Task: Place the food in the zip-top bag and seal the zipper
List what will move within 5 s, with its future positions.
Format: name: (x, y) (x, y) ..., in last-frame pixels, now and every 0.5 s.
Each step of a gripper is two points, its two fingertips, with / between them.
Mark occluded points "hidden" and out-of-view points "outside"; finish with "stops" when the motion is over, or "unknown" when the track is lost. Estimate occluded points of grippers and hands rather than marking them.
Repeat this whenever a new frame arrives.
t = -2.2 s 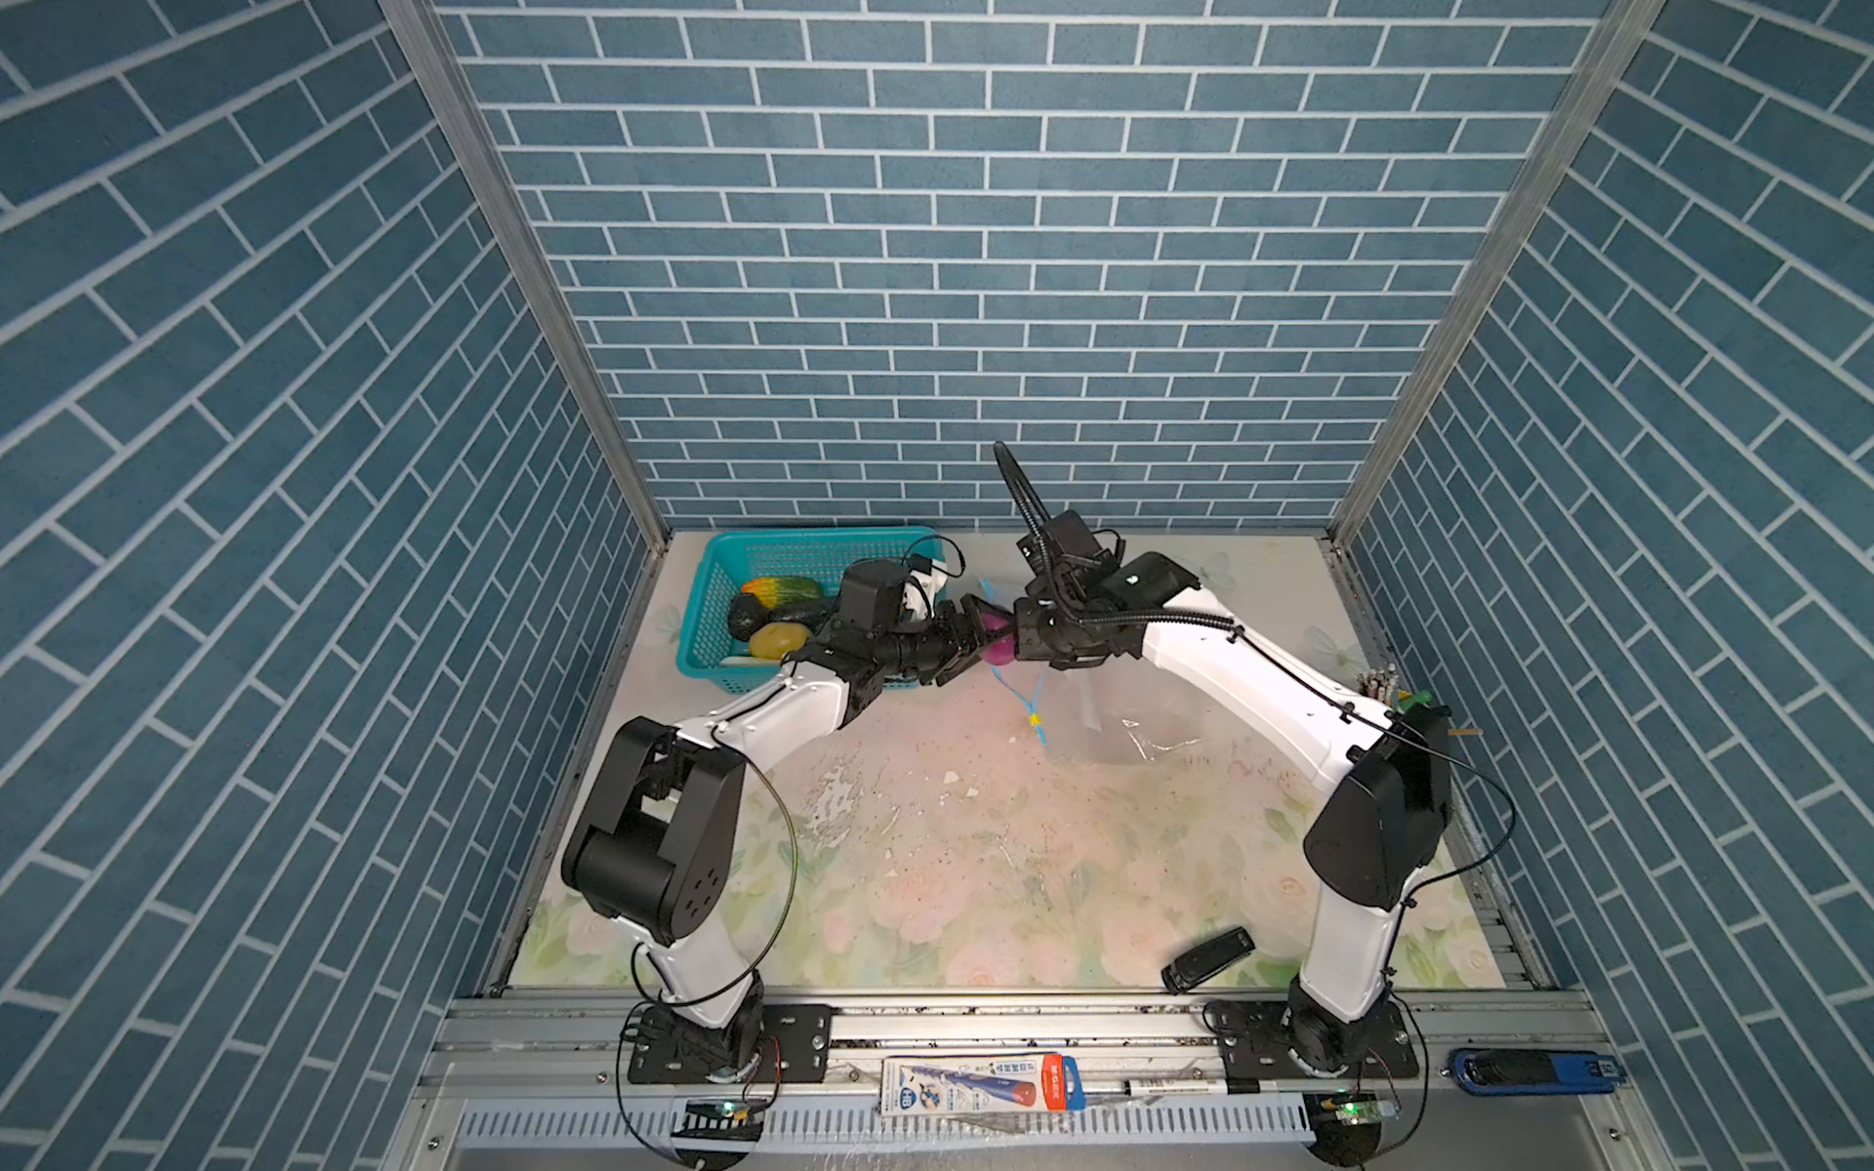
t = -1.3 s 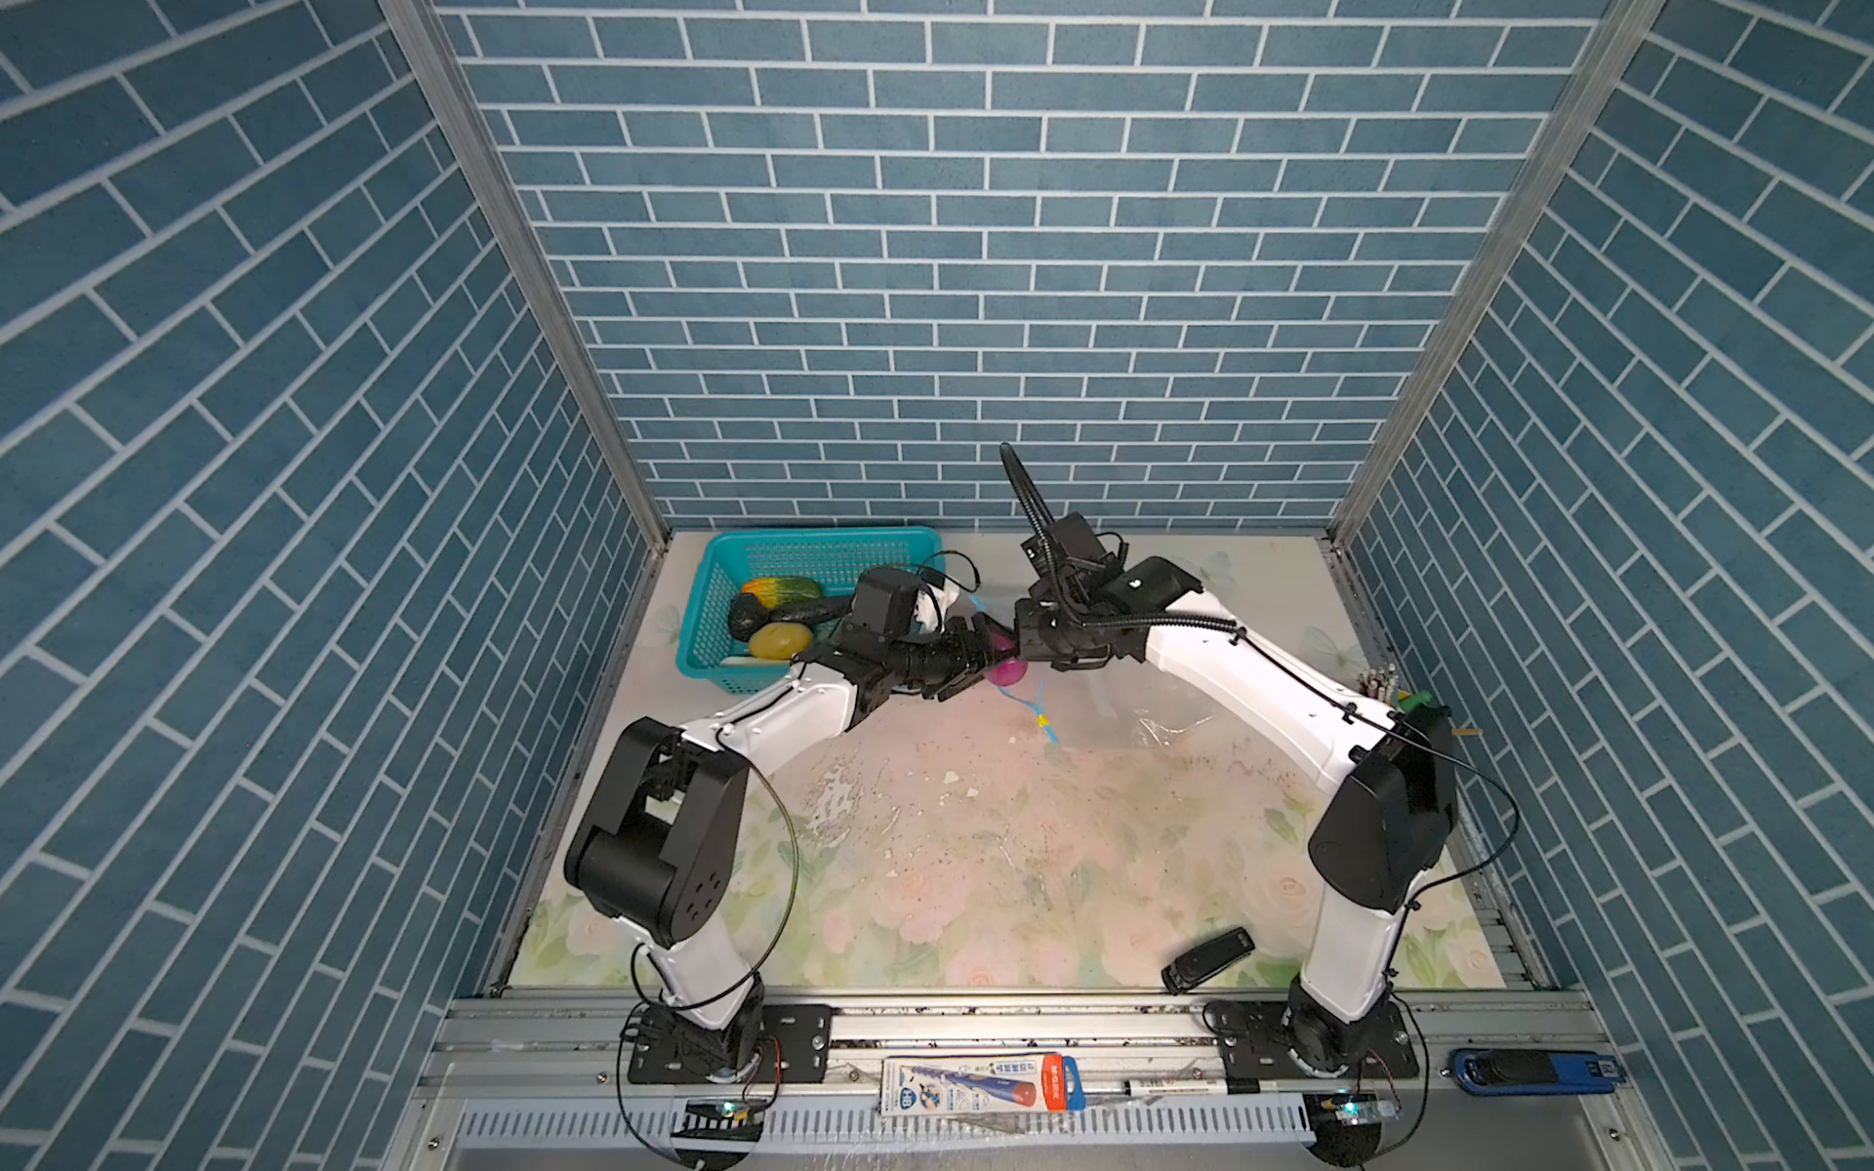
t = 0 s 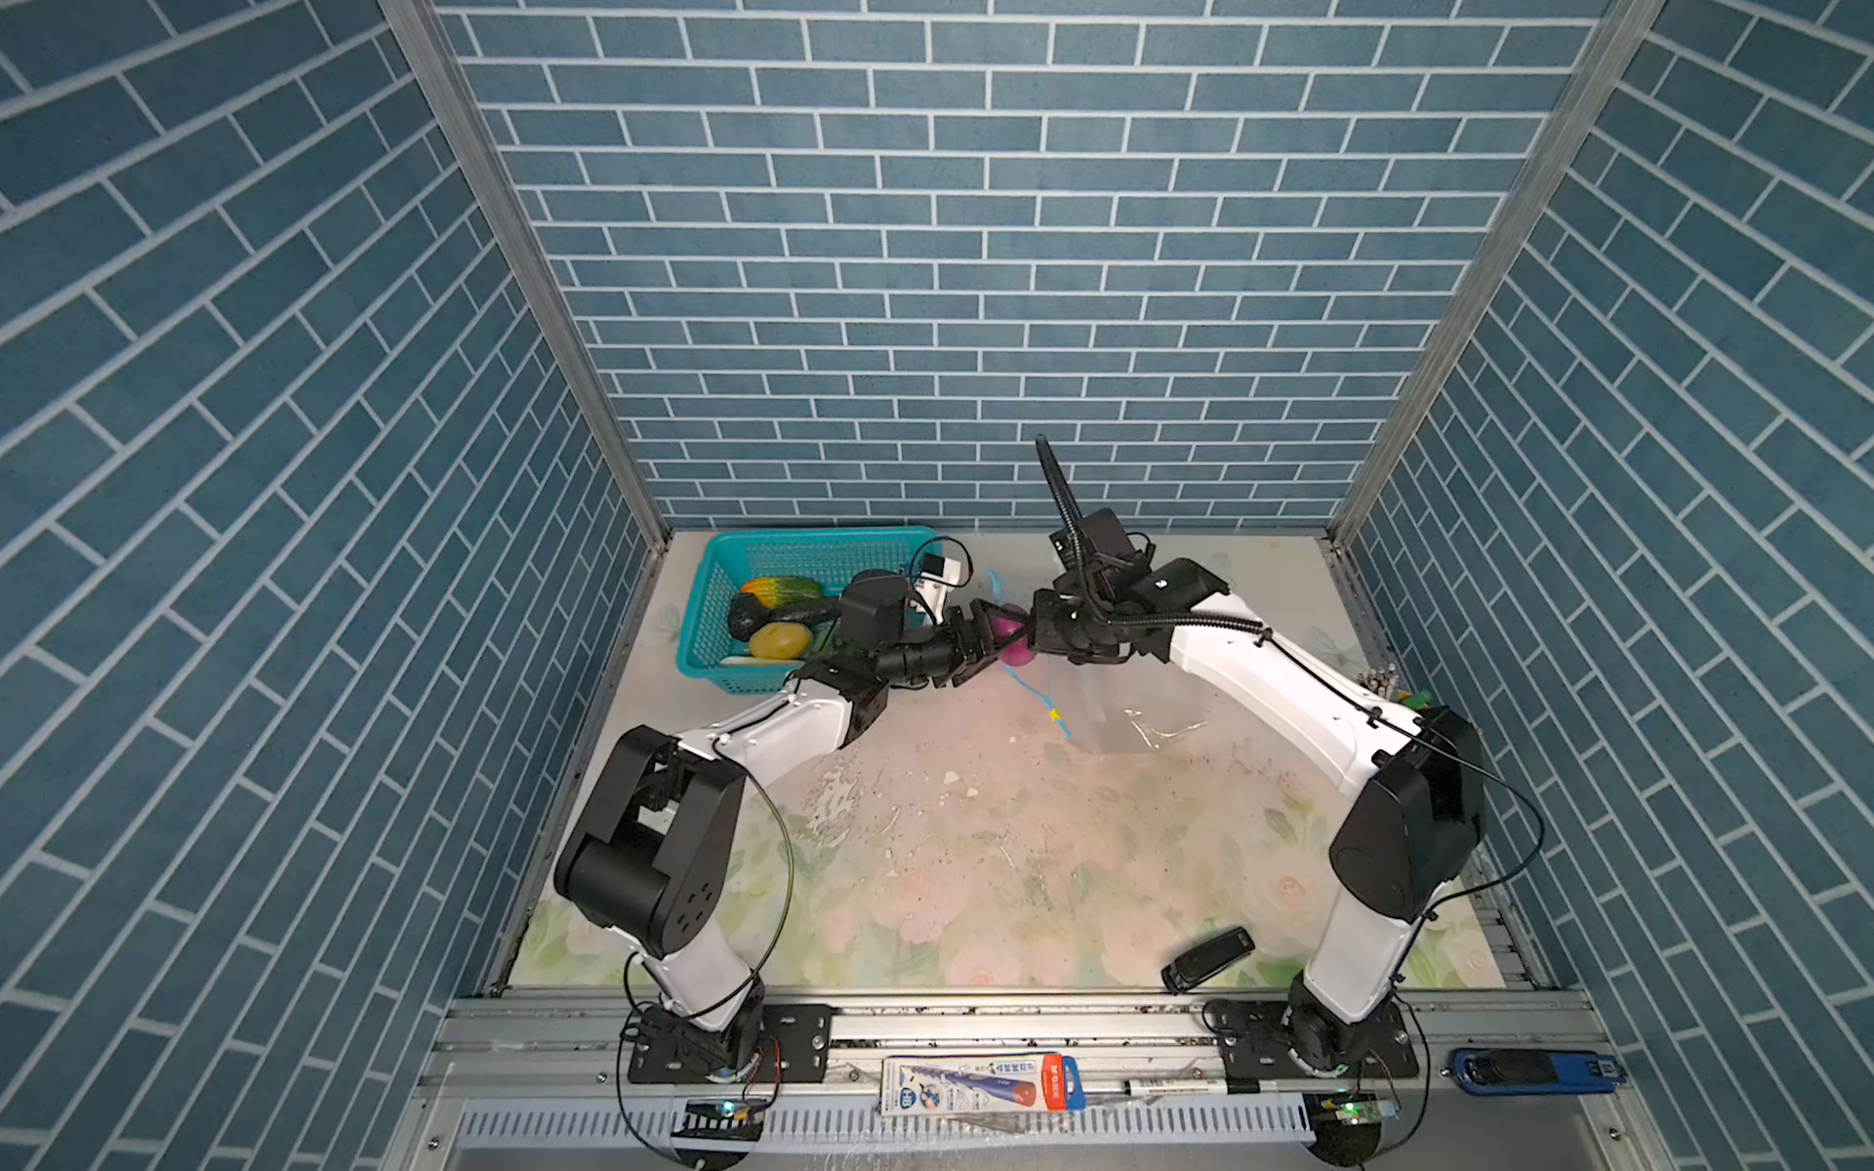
purple onion: (1013, 641) (1016, 656) (1019, 670) (1022, 673) (1095, 653) stops
robot's left gripper: (1006, 645)/(1028, 626) (1004, 662)/(1029, 643) (1006, 672)/(1034, 656) (1003, 672)/(1035, 655) (1001, 665)/(1034, 649) (976, 642)/(1015, 630) (863, 610)/(909, 595) (766, 628)/(814, 609) (762, 634)/(812, 615) (754, 656)/(801, 628) (773, 653)/(816, 624)

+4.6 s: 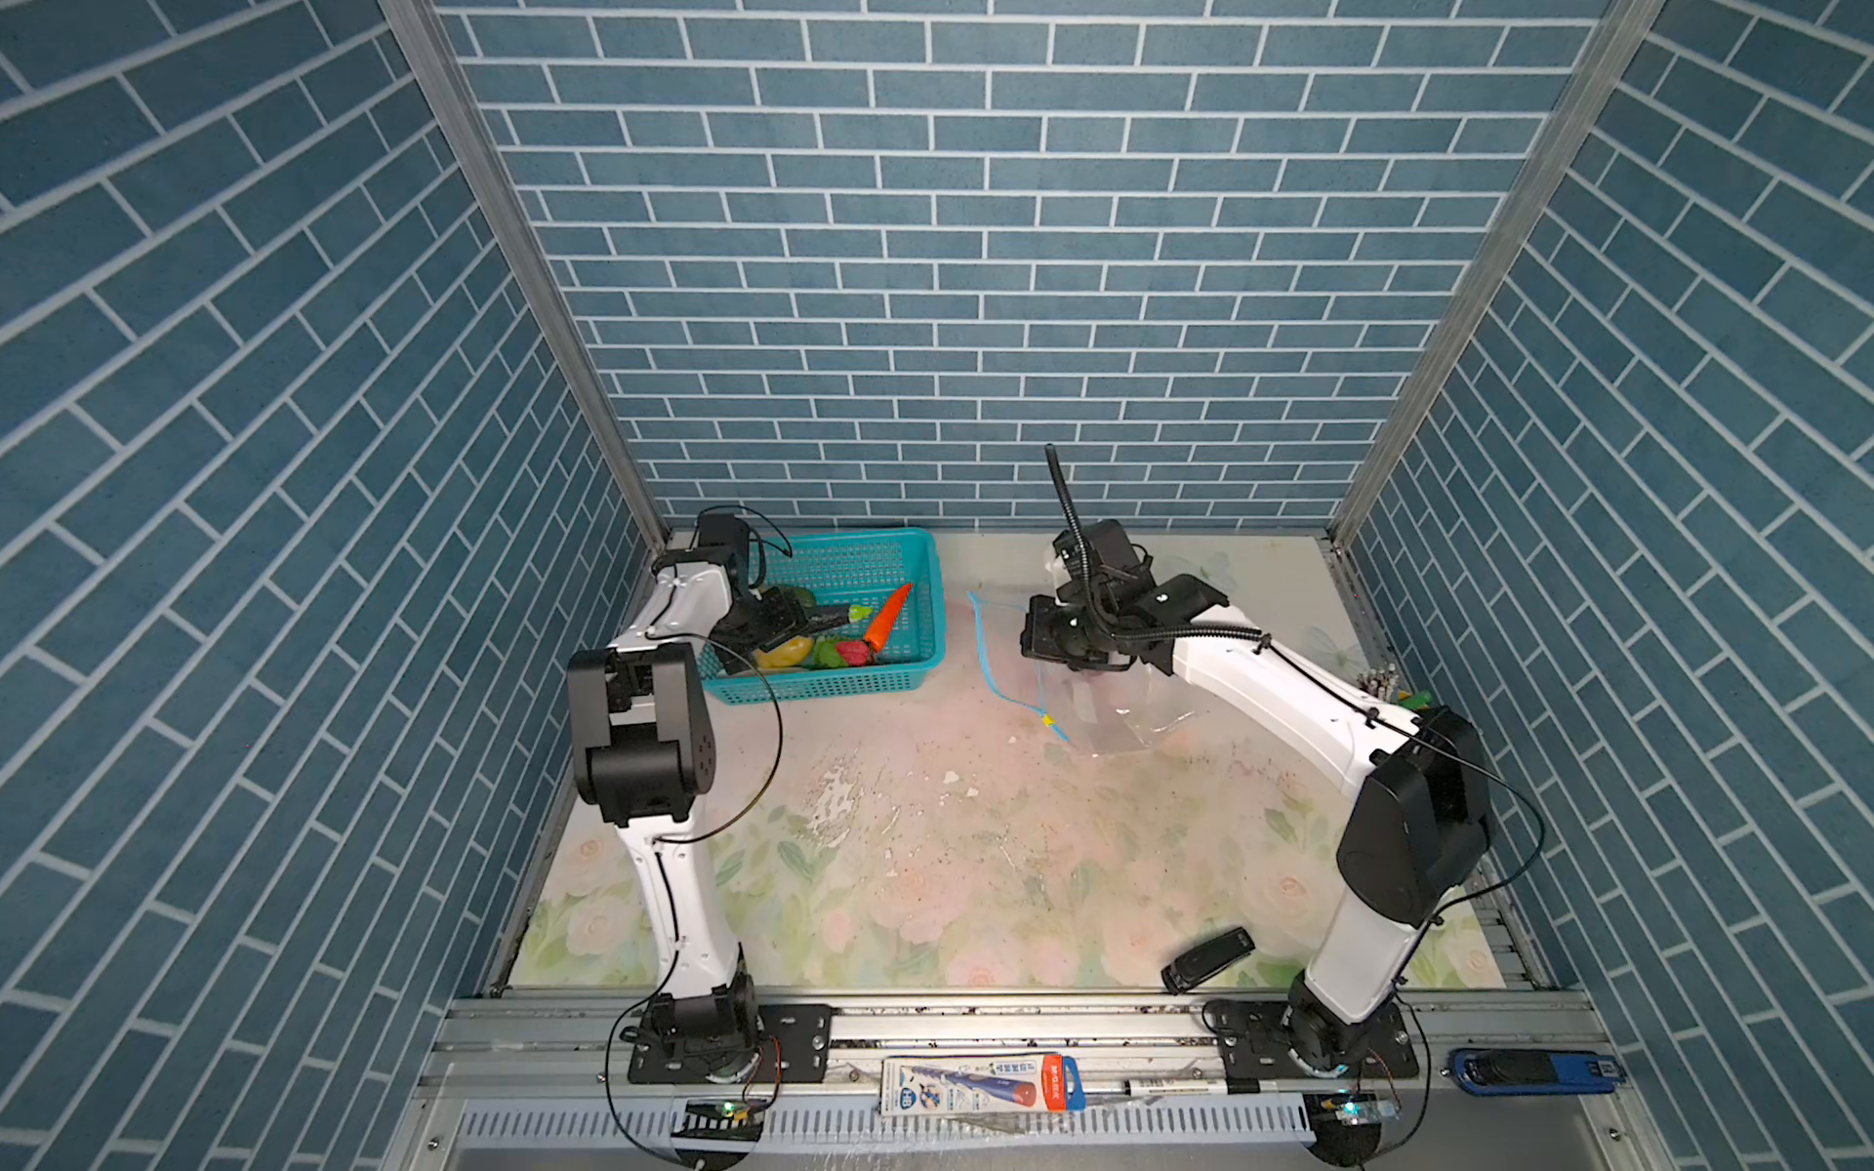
yellow potato: (782, 647) (784, 644) (786, 640) (788, 638) (795, 635) (798, 634) (796, 636) (796, 638) (796, 638) (796, 630) (796, 609)
robot's left gripper: (759, 656)/(805, 628) (775, 653)/(818, 624) (783, 646)/(815, 625) (782, 645)/(810, 627) (776, 633)/(813, 607) (782, 627)/(816, 599) (785, 634)/(821, 611) (783, 635)/(819, 615) (784, 637)/(821, 616) (784, 627)/(821, 606) (782, 601)/(819, 579)

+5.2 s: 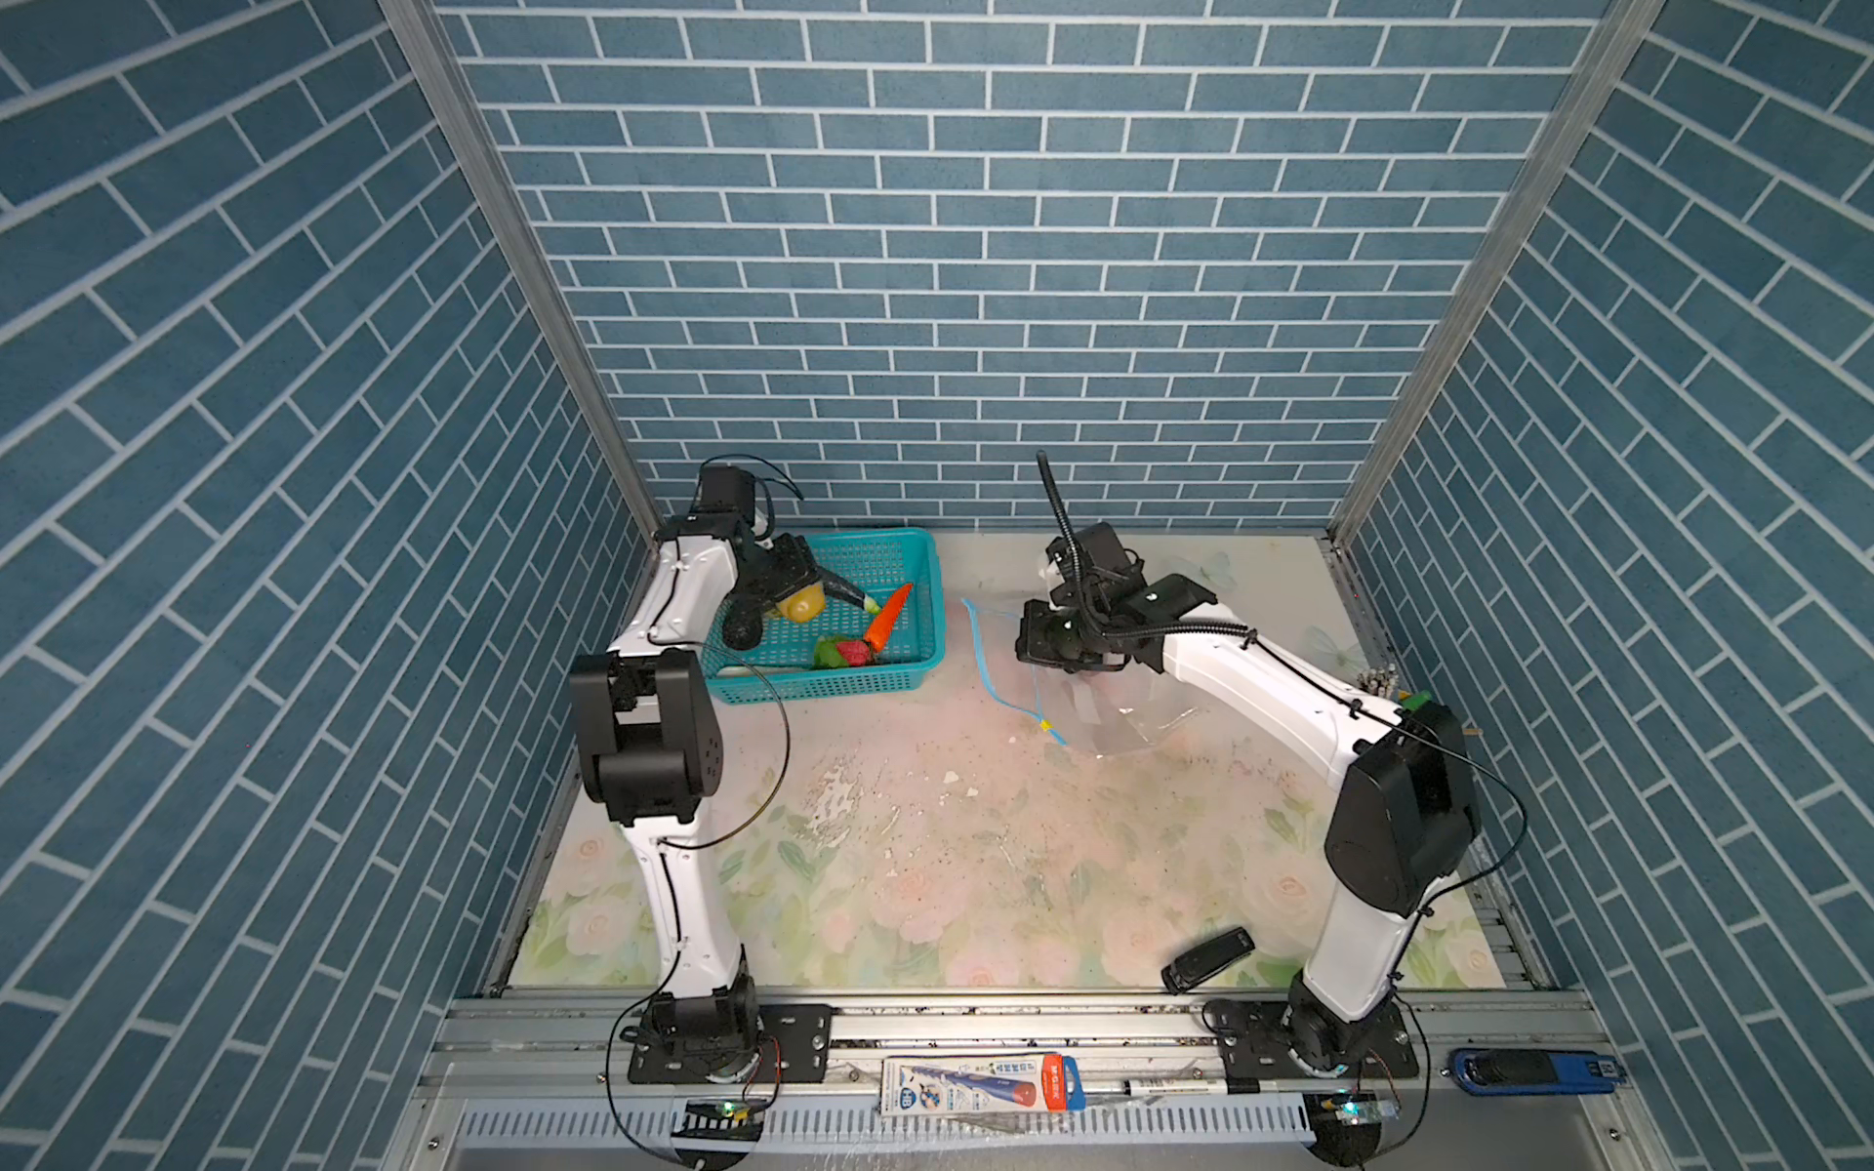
yellow potato: (796, 600) (843, 612) (911, 638) (975, 653) (993, 644) (998, 649) (1001, 654) (1001, 660) (1004, 667) (1017, 664) (1031, 662)
robot's left gripper: (783, 594)/(820, 571) (826, 600)/(863, 579) (897, 620)/(933, 607) (960, 632)/(995, 622) (979, 623)/(1012, 613) (984, 629)/(1017, 617) (986, 634)/(1018, 622) (984, 641)/(1018, 630) (986, 649)/(1020, 638) stops

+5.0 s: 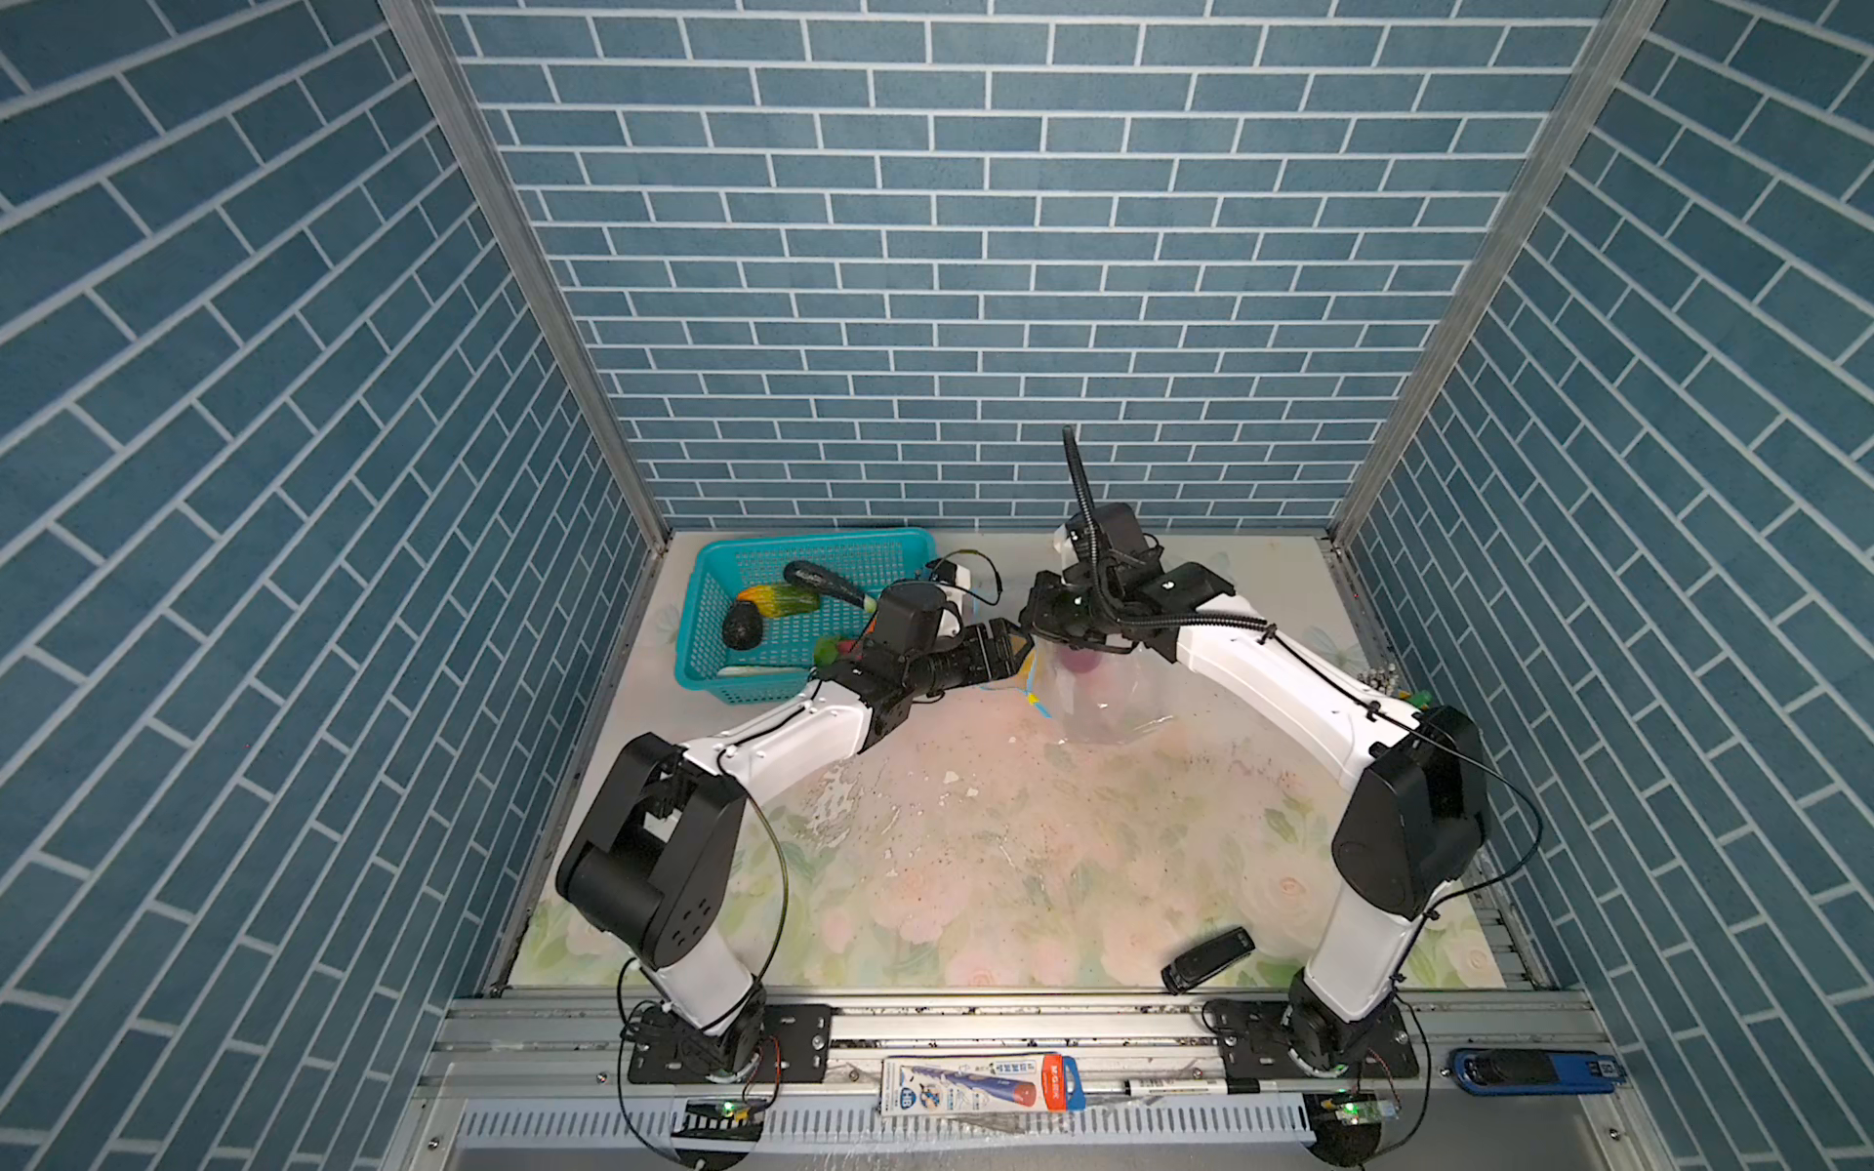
dark eggplant with green stem: (829, 583) (829, 583) hidden (831, 585) (831, 585) (831, 585) (832, 585) (834, 585) (831, 585) (837, 577) (846, 547)
robot's left gripper: (989, 646)/(1031, 637) (980, 641)/(1024, 634) (896, 610)/(947, 599) (833, 609)/(874, 587) (797, 594)/(827, 567) (797, 580)/(821, 554) (793, 580)/(814, 553) (798, 575)/(816, 552) (801, 572)/(816, 553) (802, 557)/(816, 538) (808, 528)/(821, 510)

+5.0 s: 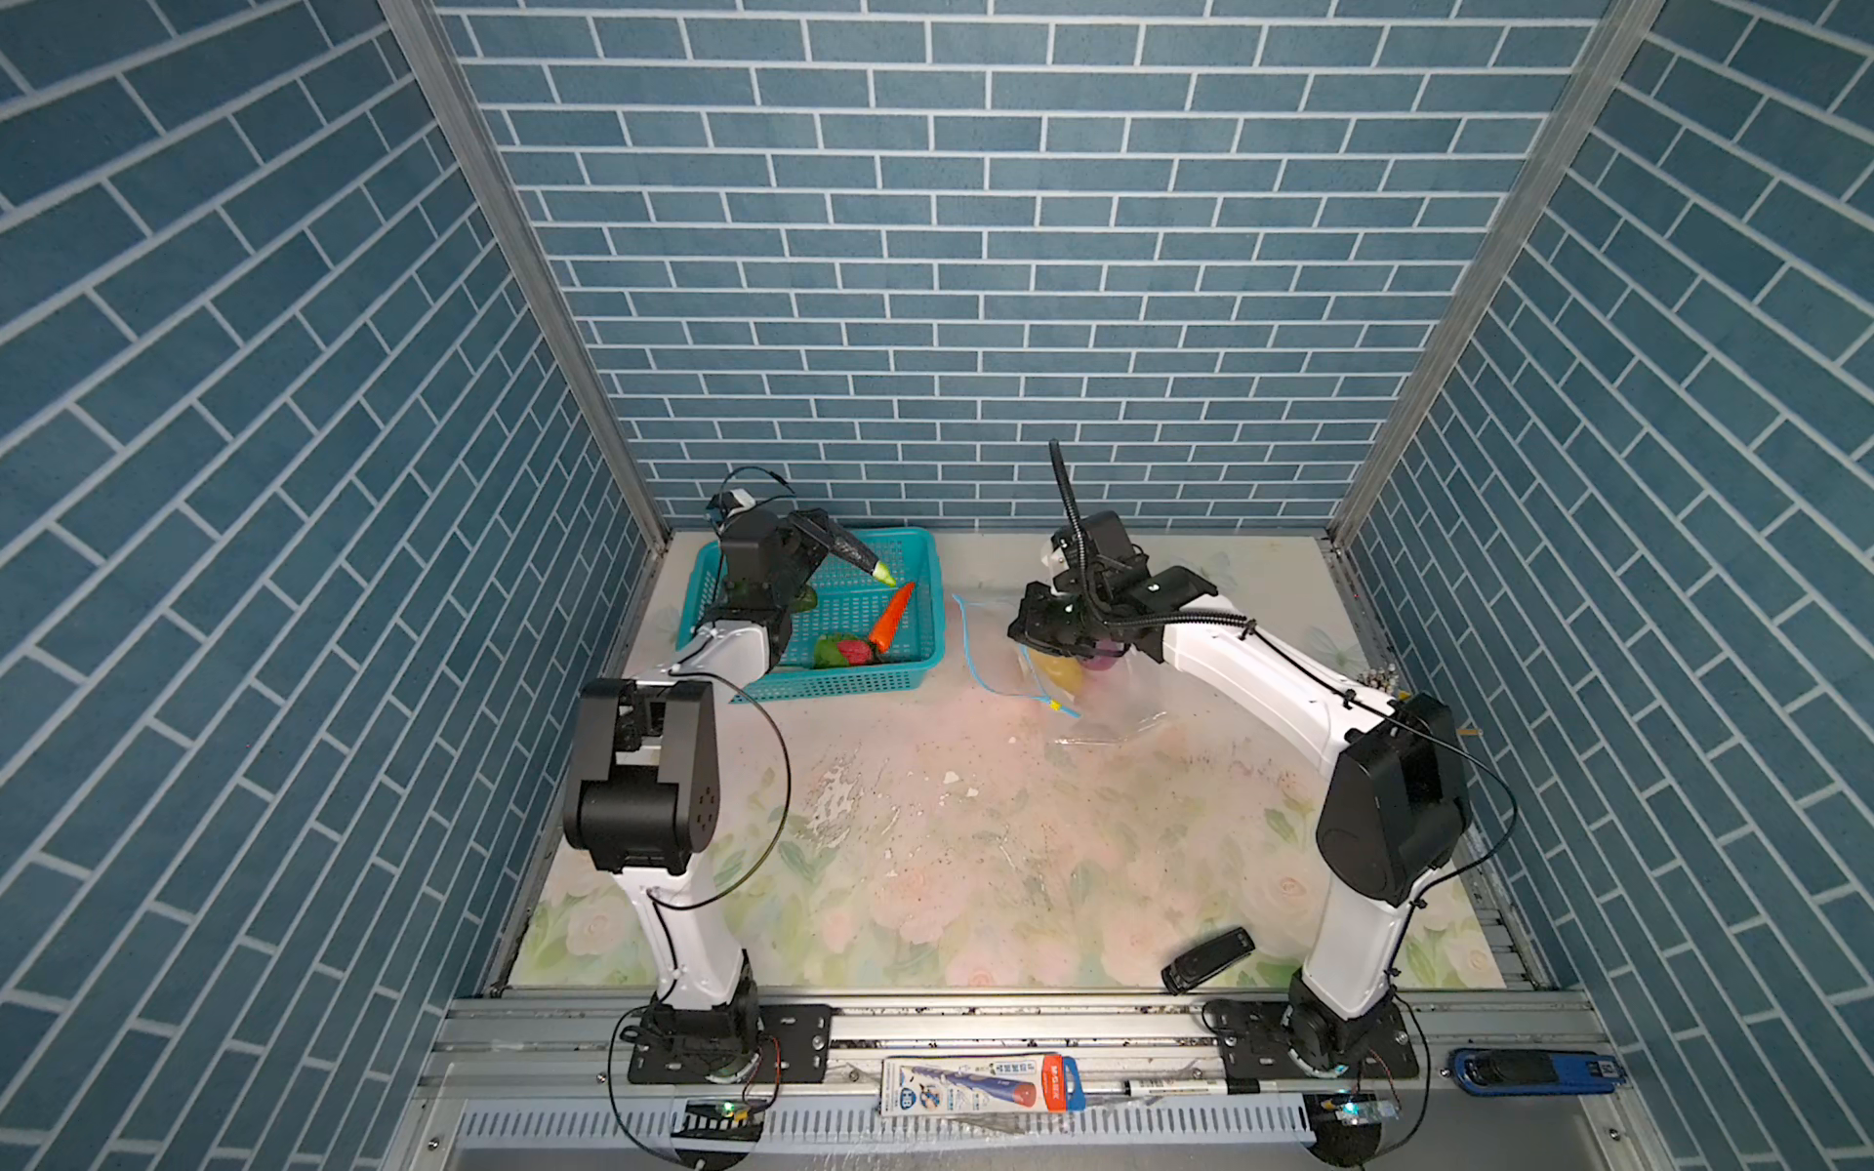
dark eggplant with green stem: (846, 547) (890, 545) (929, 532) (963, 552) (981, 580) (982, 584) (995, 595) (1028, 621) stops
robot's left gripper: (808, 528)/(821, 510) (842, 520)/(855, 510) (877, 502)/(893, 500) (921, 525)/(941, 528) (947, 551)/(969, 556) (946, 554)/(969, 559) (947, 560)/(972, 564) (945, 561)/(973, 565) (961, 574)/(981, 575) (986, 570)/(993, 568) (994, 581)/(997, 580)
robot's right gripper: (1011, 631)/(1012, 631) (1016, 611)/(1017, 611) (1035, 584)/(1036, 585) (1036, 578)/(1037, 579) stops

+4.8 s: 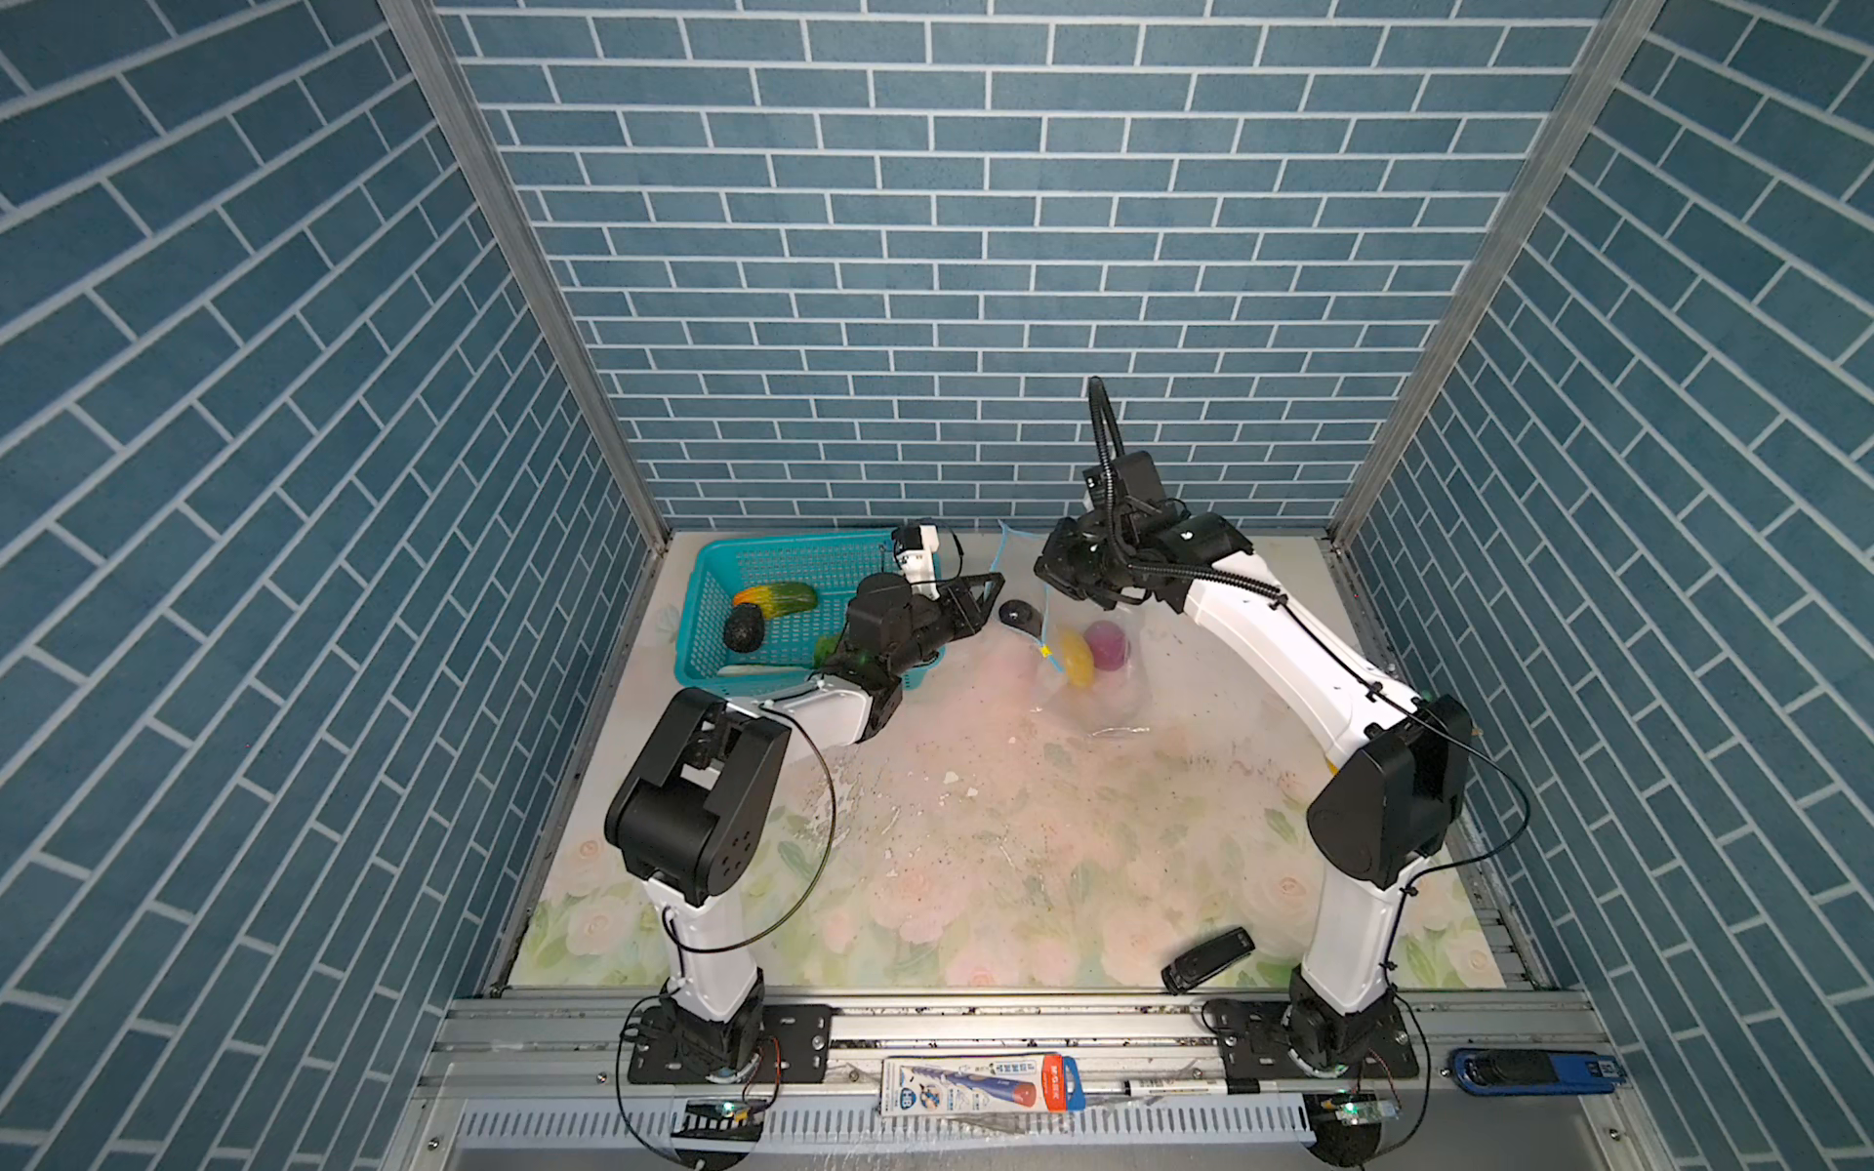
yellow potato: (1075, 659) (1075, 656) (1077, 670) (1079, 685) stops
dark eggplant with green stem: (1031, 618) (1034, 618) (1049, 622) (1065, 626) stops
robot's left gripper: (991, 580)/(998, 577) (1000, 576)/(1000, 576) (1013, 555)/(1013, 555) (1031, 549)/(1031, 549) (1008, 566)/(1016, 563) (947, 574)/(973, 567) (901, 588)/(938, 582) (851, 601)/(899, 592) (794, 617)/(842, 603) (778, 618)/(825, 602) (804, 600)/(846, 589)
robot's right gripper: (1040, 570)/(1041, 570) (1043, 566)/(1045, 567) (1059, 548)/(1060, 549) (1076, 534)/(1078, 535) (1076, 550)/(1077, 551) (1063, 557)/(1064, 558) (1059, 560)/(1060, 561) (1056, 562)/(1058, 563) (1051, 568)/(1052, 568) stops

